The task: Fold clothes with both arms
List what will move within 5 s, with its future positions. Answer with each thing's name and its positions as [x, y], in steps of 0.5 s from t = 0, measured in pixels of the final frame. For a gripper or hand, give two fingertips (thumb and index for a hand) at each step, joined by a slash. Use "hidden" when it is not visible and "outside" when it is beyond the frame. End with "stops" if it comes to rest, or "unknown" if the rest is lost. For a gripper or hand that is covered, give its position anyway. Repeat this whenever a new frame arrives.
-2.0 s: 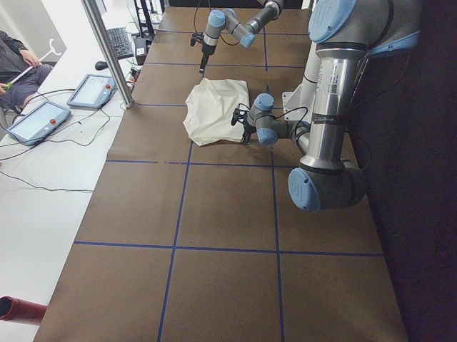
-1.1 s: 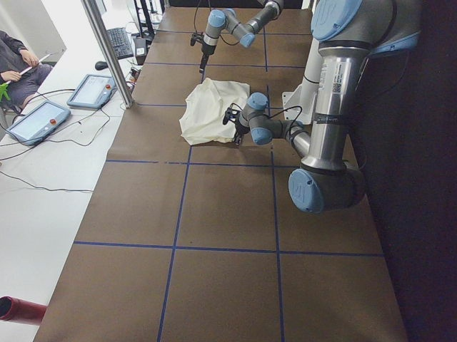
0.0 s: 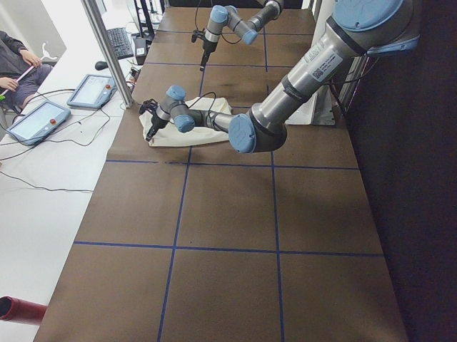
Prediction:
cream shirt: [186, 123] [185, 124] [185, 124] [185, 124] [186, 123] [189, 121] [192, 119] [209, 109] stops
robot's left gripper: [148, 141]/[148, 140] [140, 138]/[145, 131] [145, 141]/[154, 128] [147, 139]/[155, 126] [147, 140]/[156, 127] [148, 140]/[156, 127] [149, 139]/[157, 126] [150, 137]/[159, 124] [159, 133]/[167, 120] [172, 130]/[181, 116] [174, 132]/[182, 119]
robot's right gripper: [201, 71]/[204, 63] [205, 78]/[209, 70] [210, 94]/[215, 88] [212, 101]/[216, 96] [214, 102]/[217, 99] [216, 101]/[216, 101] [219, 93]/[220, 93] [237, 85]/[237, 85] [239, 86]/[239, 83] [236, 90]/[232, 81] [239, 98]/[232, 88]

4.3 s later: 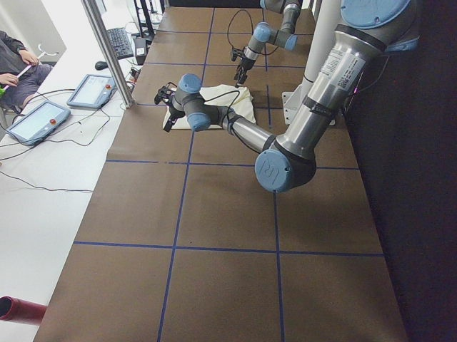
robot's left gripper: [167, 131]/[175, 118] [174, 131]/[182, 117] [174, 133]/[182, 119] [174, 135]/[182, 121] stops
robot's right gripper: [236, 88]/[235, 81] [238, 92]/[231, 83] [239, 101]/[233, 93] [238, 100]/[235, 96] [237, 98]/[235, 95] [236, 97]/[236, 97] [236, 91]/[236, 91] [239, 83]/[239, 83] [239, 83]/[238, 82] [233, 83]/[229, 77] [221, 88]/[218, 83]

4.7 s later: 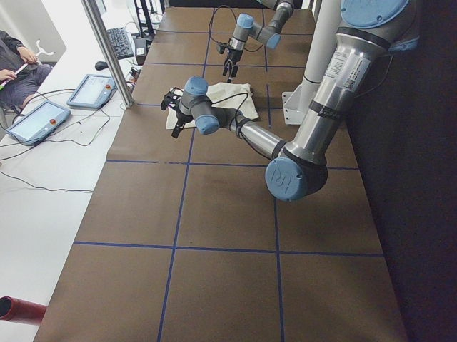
hand on the left: [14, 72]/[16, 77] [14, 71]/[16, 77] [15, 71]/[16, 76] [15, 72]/[16, 77] [14, 74]/[15, 80] [13, 77]/[15, 83] [13, 79]/[14, 85] stops
robot's right gripper: [228, 83]/[223, 77] [219, 90]/[217, 86] [218, 92]/[217, 89] [218, 93]/[217, 90] [217, 93]/[217, 91] [217, 93]/[217, 92] [214, 90]/[214, 90] [217, 86]/[217, 86] [219, 89]/[218, 84] [208, 89]/[208, 83] [208, 92]/[207, 88]

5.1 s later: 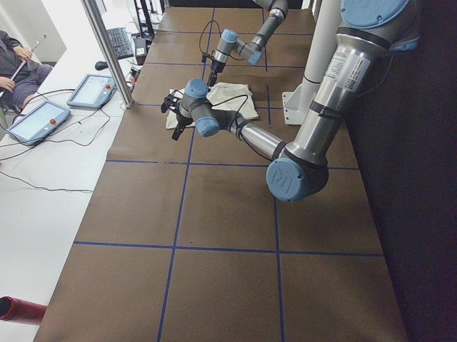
robot's left gripper: [175, 139]/[183, 126] [175, 139]/[183, 126] [175, 139]/[183, 126] [175, 140]/[183, 126] [175, 140]/[183, 126] [177, 135]/[184, 121] [203, 122]/[206, 106] [238, 121]/[236, 107] [251, 117]/[249, 105] stops
robot's right gripper: [208, 92]/[207, 88] [208, 93]/[208, 90] [207, 93]/[208, 91] [205, 89]/[205, 89] [203, 85]/[203, 85] [208, 81]/[209, 77] [217, 70]/[219, 67] [221, 64]/[224, 62] stops

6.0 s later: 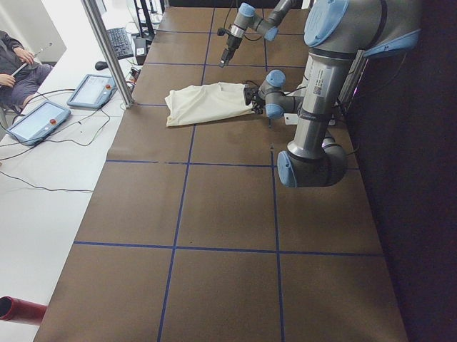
cream shirt: [208, 103] [208, 103] [208, 103] [208, 103] [208, 103] [208, 103] [211, 103] [220, 101] [228, 100] [236, 99] [242, 103]
robot's left gripper: [253, 110]/[253, 110] [253, 109]/[253, 109] [253, 109]/[253, 109] [253, 109]/[253, 109] [253, 109]/[253, 109] [253, 109]/[253, 109] [253, 109]/[253, 109] [253, 108]/[253, 108] [259, 91]/[259, 91] [270, 75]/[270, 74] [264, 86]/[264, 85]
robot's right gripper: [221, 67]/[225, 66] [227, 79]/[232, 76] [234, 85]/[239, 80] [237, 86]/[241, 81] [239, 87]/[242, 82] [240, 88]/[243, 83] [241, 88]/[242, 86] [241, 87]/[242, 86] [248, 73]/[248, 73] [266, 56]/[267, 56] [258, 70]/[258, 70]

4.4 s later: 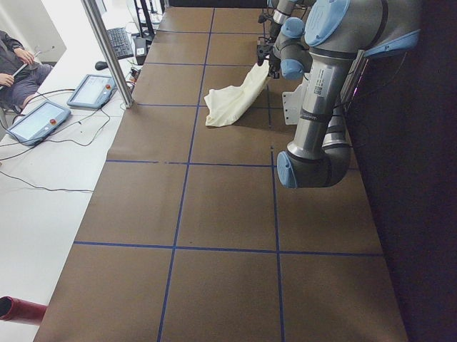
cream shirt: [235, 98] [241, 103] [239, 105] [235, 106] [231, 107] stops
robot's left gripper: [269, 76]/[269, 75] [267, 84]/[266, 83] [250, 90]/[250, 90] [234, 99]/[234, 98] [228, 107]/[228, 106] [227, 110]/[227, 110] [225, 112]/[225, 103] [220, 109]/[222, 96] stops
robot's right gripper: [264, 57]/[265, 57] [262, 67]/[262, 67] [241, 76]/[241, 76] [228, 81]/[229, 81] [223, 88]/[223, 88] [219, 89]/[219, 89] [215, 86]/[218, 82] [219, 85]/[223, 77] [227, 95]/[228, 85] [222, 96]/[223, 85] [205, 92]/[207, 81]

